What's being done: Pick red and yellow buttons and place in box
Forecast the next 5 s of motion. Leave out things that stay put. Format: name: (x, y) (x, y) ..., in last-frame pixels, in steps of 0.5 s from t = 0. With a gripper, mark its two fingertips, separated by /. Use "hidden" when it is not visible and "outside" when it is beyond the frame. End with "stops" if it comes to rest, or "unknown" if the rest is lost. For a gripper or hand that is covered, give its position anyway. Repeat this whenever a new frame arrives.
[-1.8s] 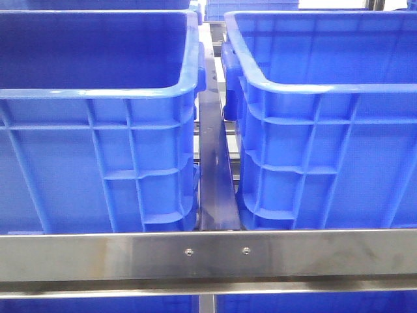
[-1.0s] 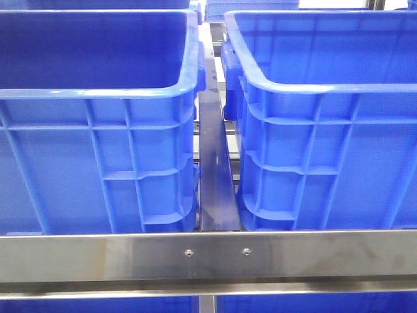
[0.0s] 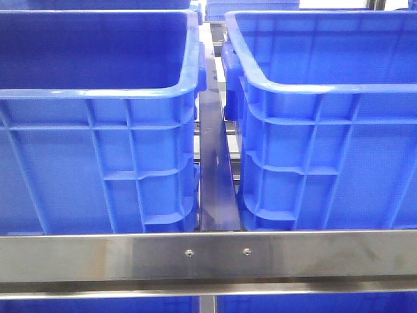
red push button: hidden hidden hidden hidden hidden hidden (9, 27) (89, 13) (177, 3) (194, 2) (194, 2)
left gripper: outside outside outside (0, 134)/(36, 127) (0, 144)/(36, 138) (0, 144)/(29, 139) (0, 64)/(19, 50) (81, 32)/(108, 18) (167, 25)/(192, 6) (183, 24)/(207, 4) (183, 24)/(207, 4)

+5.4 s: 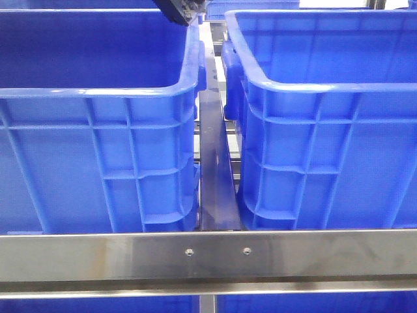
red push button: (194, 2) (194, 2) (194, 2) (194, 2) (219, 2) (289, 32) (350, 67) (339, 85) (334, 90) stops
left gripper: (183, 24)/(207, 4) (183, 24)/(207, 4) (183, 24)/(207, 4) (181, 25)/(209, 3) (159, 8)/(214, 12) (153, 5)/(214, 16) (152, 7)/(213, 18) (152, 7)/(213, 18) (152, 7)/(213, 18) (151, 8)/(211, 19) (111, 13)/(177, 19)
right gripper: outside outside outside outside outside outside (341, 49)/(367, 51) (327, 71)/(354, 73) (321, 73)/(357, 74) (345, 45)/(393, 46) outside

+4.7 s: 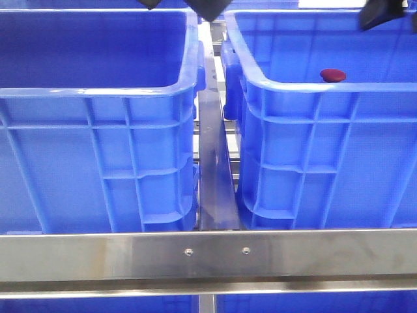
yellow push button: hidden hidden hidden hidden hidden (82, 77) (139, 45) (197, 12) (208, 6) (208, 6) (250, 9)
left gripper: (150, 8)/(210, 20) (84, 16)/(155, 18) (40, 69)/(115, 67) (27, 122)/(100, 116) (48, 127)/(97, 120) (59, 94)/(91, 84) (122, 69)/(150, 53) (185, 45)/(209, 23) (198, 41)/(221, 17) (198, 40)/(220, 17) (187, 36)/(223, 18)
right gripper: (362, 29)/(414, 30) outside outside outside outside outside outside outside (251, 4)/(261, 0) outside outside

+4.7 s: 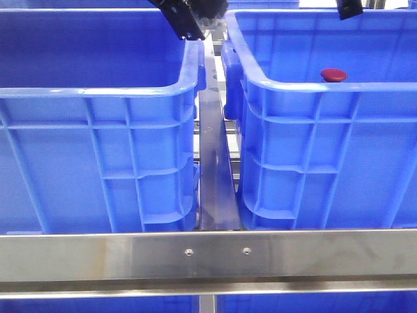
yellow push button: (208, 6) (278, 10) (348, 15) (392, 39) (395, 84) (392, 88) stops
left gripper: (197, 39)/(220, 16) (180, 33)/(224, 20) (162, 28)/(228, 23) (151, 25)/(230, 25) (150, 25)/(229, 27) (149, 27)/(227, 29) (149, 26)/(226, 29) (149, 23)/(225, 27) (161, 24)/(207, 25) (144, 27)/(155, 23) (98, 27)/(109, 23)
right gripper: outside outside outside (385, 23)/(411, 23) (385, 69)/(412, 72) (375, 74)/(406, 76) (379, 54)/(410, 56) (391, 17)/(416, 20) outside outside outside

